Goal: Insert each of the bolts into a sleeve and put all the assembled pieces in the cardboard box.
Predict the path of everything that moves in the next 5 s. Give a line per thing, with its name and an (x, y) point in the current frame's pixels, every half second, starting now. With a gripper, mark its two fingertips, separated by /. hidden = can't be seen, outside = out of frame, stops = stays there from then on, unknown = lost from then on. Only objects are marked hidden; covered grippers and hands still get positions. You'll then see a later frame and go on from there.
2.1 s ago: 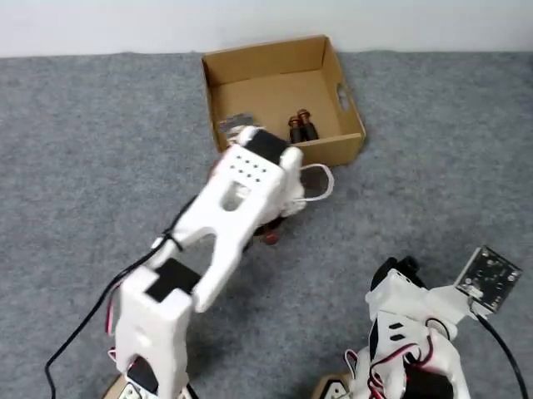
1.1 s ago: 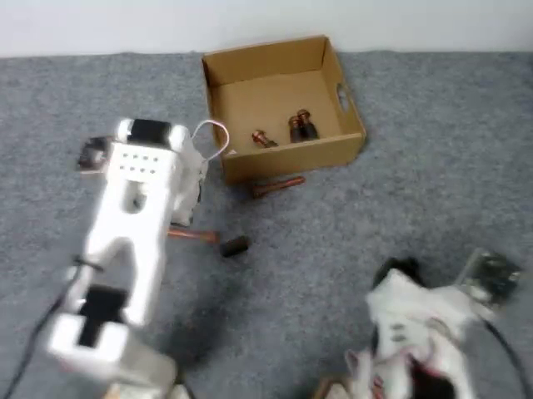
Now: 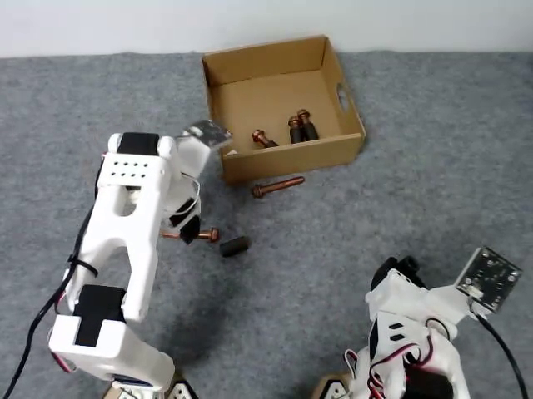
copper bolt: (190, 235) (190, 235) (190, 235) (190, 235) hidden hidden hidden (207, 252) (211, 244) (241, 247) (244, 249)
black sleeve: (407, 268) (407, 268) (407, 268) (407, 268) (405, 267) (396, 266) (385, 264) (348, 259) (297, 274) (265, 278) (264, 276)
left gripper: (188, 242)/(185, 212) (188, 241)/(187, 217) (202, 246)/(202, 223) (206, 246)/(204, 228) (203, 247)/(203, 238) (200, 257)/(203, 253) (197, 265)/(205, 266) (191, 237)/(212, 243) (193, 227)/(213, 230) (217, 231)/(241, 233) (221, 233)/(244, 235)
right gripper: (393, 260)/(412, 270) (393, 260)/(412, 270) (393, 260)/(412, 270) (393, 260)/(412, 270) (391, 260)/(410, 270) (381, 259)/(401, 268) (370, 258)/(389, 265) (334, 256)/(356, 258) (285, 276)/(307, 266) (250, 281)/(269, 263) (249, 279)/(268, 261)

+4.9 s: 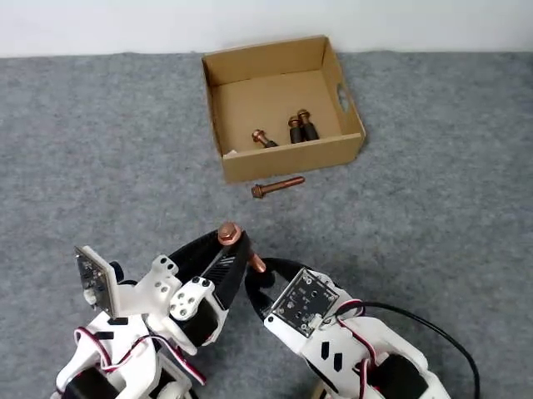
copper bolt: (244, 249) (244, 251) (248, 259) (255, 273) (269, 270) (301, 255) (315, 216) (294, 137) (285, 120) (279, 120) (278, 125)
black sleeve: (264, 276) (265, 275) (265, 275) (263, 278) (270, 273) (301, 260) (315, 221) (296, 143) hidden hidden hidden
left gripper: (221, 233)/(244, 234) (222, 234)/(245, 237) (229, 244)/(251, 249) (238, 260)/(265, 272) (213, 251)/(236, 265) (166, 238)/(173, 240) (154, 246)/(162, 247) (153, 247)/(161, 248) (148, 245)/(155, 246) (146, 244)/(153, 246) (138, 245)/(145, 247)
right gripper: (249, 279)/(268, 261) (250, 279)/(269, 261) (251, 280)/(269, 260) (252, 283)/(269, 260) (261, 273)/(281, 254) (289, 254)/(313, 246) (300, 216)/(325, 214) (278, 143)/(303, 137) (273, 127)/(293, 122) (270, 128)/(289, 123) (267, 131)/(291, 126)

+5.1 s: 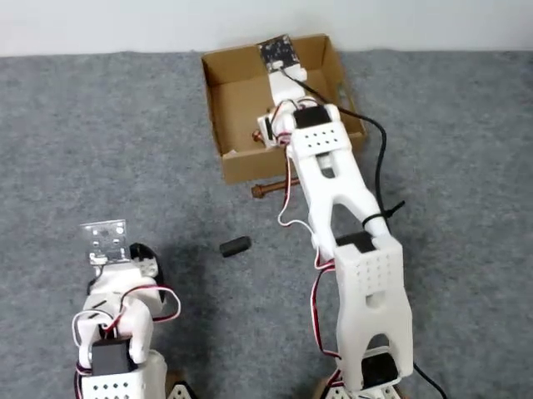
black sleeve: (235, 246) (235, 246) (235, 246) hidden hidden (247, 239) (300, 233) hidden hidden (401, 263) (401, 263)
left gripper: (135, 245)/(142, 247) (117, 246)/(125, 247) (112, 247)/(120, 248) (112, 247)/(120, 248) (112, 247)/(120, 248) (112, 247)/(120, 248) (112, 247)/(120, 248) (128, 244)/(136, 245) (148, 237)/(155, 237) (168, 228)/(175, 229) (193, 223)/(201, 225)
right gripper: (266, 130)/(291, 125) (250, 170)/(271, 163) (225, 221)/(240, 205) (231, 259)/(231, 234) (238, 254)/(238, 233) (246, 248)/(246, 232) (289, 239)/(301, 228) (351, 244)/(370, 242) (372, 252)/(393, 255) (383, 259)/(406, 266) (385, 261)/(409, 268)

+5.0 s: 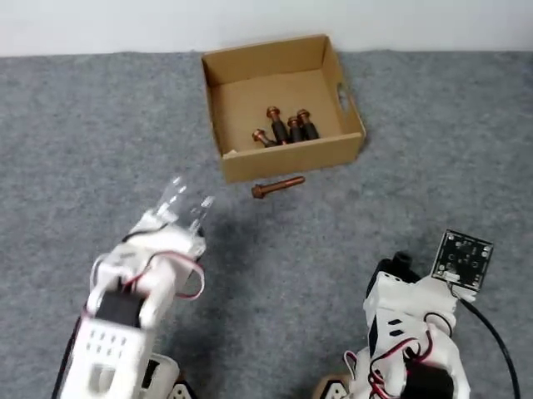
copper bolt: (278, 186) (278, 186) (278, 186) (278, 187) (279, 189) hidden (219, 204) (211, 210) (210, 224) (218, 237) (218, 237)
black sleeve: (401, 263) (401, 263) (401, 263) (401, 263) (401, 263) (401, 263) (401, 263) (407, 265) (413, 266) stops
left gripper: (190, 224)/(198, 227) (231, 208)/(233, 200) (268, 195)/(264, 177) (277, 204)/(270, 179) (276, 206)/(271, 185) (266, 208)/(265, 200) (230, 207)/(239, 205) (210, 216)/(219, 209) (202, 226)/(211, 206) (190, 222)/(218, 199) (186, 219)/(226, 202)
right gripper: (385, 261)/(409, 268) (385, 261)/(409, 268) (385, 261)/(409, 268) (385, 261)/(409, 268) (385, 261)/(409, 268) (385, 261)/(409, 268) (385, 261)/(409, 268) (391, 262)/(414, 271) (396, 263)/(419, 273) stops

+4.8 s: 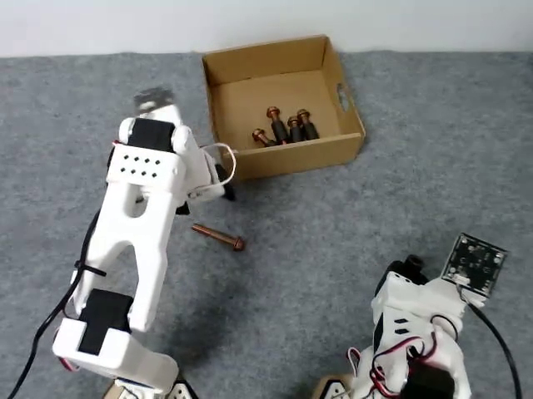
copper bolt: (218, 237) (218, 237) (218, 237) (219, 239) hidden hidden hidden hidden (192, 214) (214, 223) (237, 235)
black sleeve: (413, 267) (413, 267) (413, 267) (413, 267) (413, 267) (413, 267) (413, 267) (363, 268) (314, 270) (285, 271) (271, 272)
left gripper: (183, 214)/(232, 199) (193, 229)/(214, 206) (205, 244)/(209, 215) (222, 259)/(224, 229) (217, 258)/(220, 236) (213, 258)/(216, 242) (209, 258)/(212, 248) (193, 232)/(204, 227) (177, 207)/(196, 206) (195, 213)/(217, 211) (216, 224)/(240, 222)
right gripper: (396, 263)/(420, 273) (396, 263)/(420, 273) (396, 263)/(420, 273) (396, 263)/(420, 273) (396, 263)/(420, 273) (396, 263)/(420, 273) (396, 263)/(420, 273) (349, 267)/(372, 270) (301, 271)/(324, 267) (273, 274)/(294, 264) (259, 276)/(279, 262)

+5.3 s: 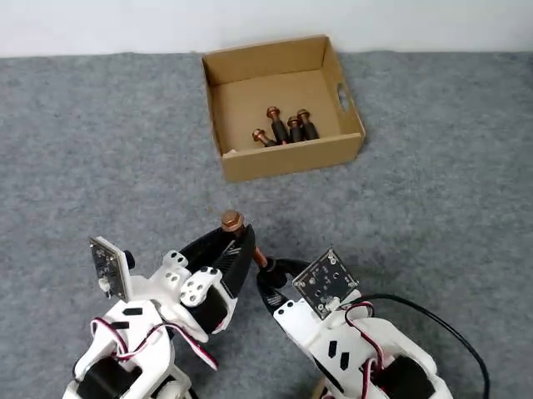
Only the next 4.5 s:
copper bolt: (247, 241) (252, 248) (264, 268) (269, 275) (289, 259) (324, 208) (300, 136) (276, 98) (249, 114) (236, 131)
black sleeve: (272, 273) (271, 273) (270, 275) (269, 279) (288, 263) (323, 212) (300, 140) (276, 101) hidden hidden
left gripper: (226, 229)/(250, 227) (233, 236)/(257, 238) (249, 255)/(272, 265) (240, 251)/(270, 274) (182, 228)/(200, 235) (168, 252)/(176, 253) (172, 260)/(179, 263) (152, 267)/(159, 269) (150, 271)/(157, 273) (150, 271)/(157, 273)
right gripper: (260, 277)/(280, 262) (259, 278)/(278, 262) (258, 279)/(277, 261) (259, 279)/(280, 261) (277, 257)/(301, 249) (308, 205)/(333, 206) (283, 140)/(310, 135) (262, 100)/(286, 96) (239, 119)/(260, 114) (227, 141)/(248, 133)

